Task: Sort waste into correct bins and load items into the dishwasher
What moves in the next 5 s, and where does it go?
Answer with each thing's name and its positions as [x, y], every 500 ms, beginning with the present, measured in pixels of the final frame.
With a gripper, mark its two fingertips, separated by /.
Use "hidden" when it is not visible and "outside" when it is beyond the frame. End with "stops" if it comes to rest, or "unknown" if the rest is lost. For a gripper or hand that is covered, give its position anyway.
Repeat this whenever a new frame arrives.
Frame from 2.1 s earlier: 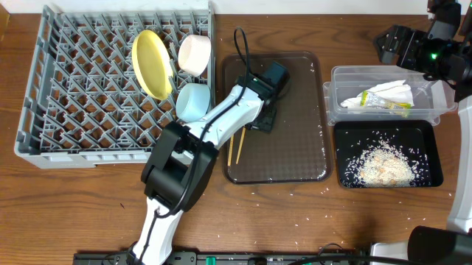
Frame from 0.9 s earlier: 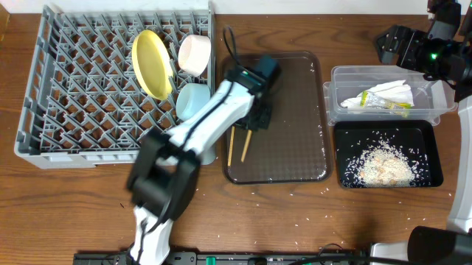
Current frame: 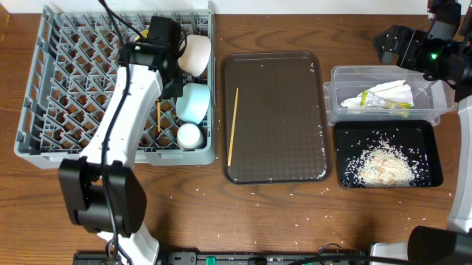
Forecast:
wooden chopstick: [159, 91] [169, 106] hidden [169, 107] [169, 107] [169, 107] [169, 107] [169, 107] hidden [169, 107] [169, 107]
wooden chopstick: [233, 127] [233, 127] [233, 127] [233, 127] [233, 127] [233, 127] [242, 131] [244, 132] [212, 90] [178, 96] [167, 104]
robot's left gripper: [155, 90]/[158, 90] [151, 93]/[168, 96] [200, 85]/[218, 91] [227, 105]/[245, 111] [230, 115]/[247, 120] [229, 120]/[246, 126] [240, 128]/[247, 131] [242, 128]/[244, 128] [200, 82]/[201, 82] [146, 82]/[147, 82] [144, 87]/[163, 90]

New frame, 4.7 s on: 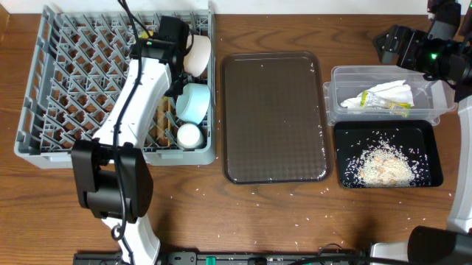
wooden chopstick: [164, 99] [168, 108] stops
robot's left gripper: [147, 85]/[158, 87] [135, 83]/[161, 85] [128, 92]/[166, 92] stops
robot's right gripper: [375, 40]/[412, 49] [375, 40]/[412, 49] [375, 40]/[412, 49] [375, 40]/[412, 49] [375, 40]/[412, 49] [356, 42]/[397, 44] [348, 91]/[392, 85] [340, 136]/[382, 129] [336, 149]/[376, 142] [332, 155]/[371, 148] [332, 155]/[371, 148]

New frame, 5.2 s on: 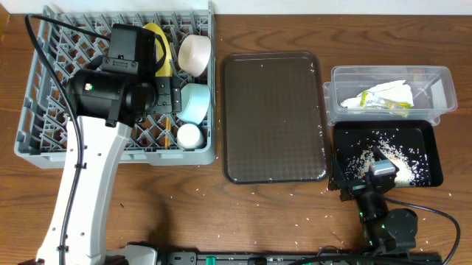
robot's left gripper: [129, 95]/[168, 95] [129, 94]/[168, 94] [113, 88]/[154, 83] [123, 135]/[158, 129] [124, 154]/[157, 147] stops

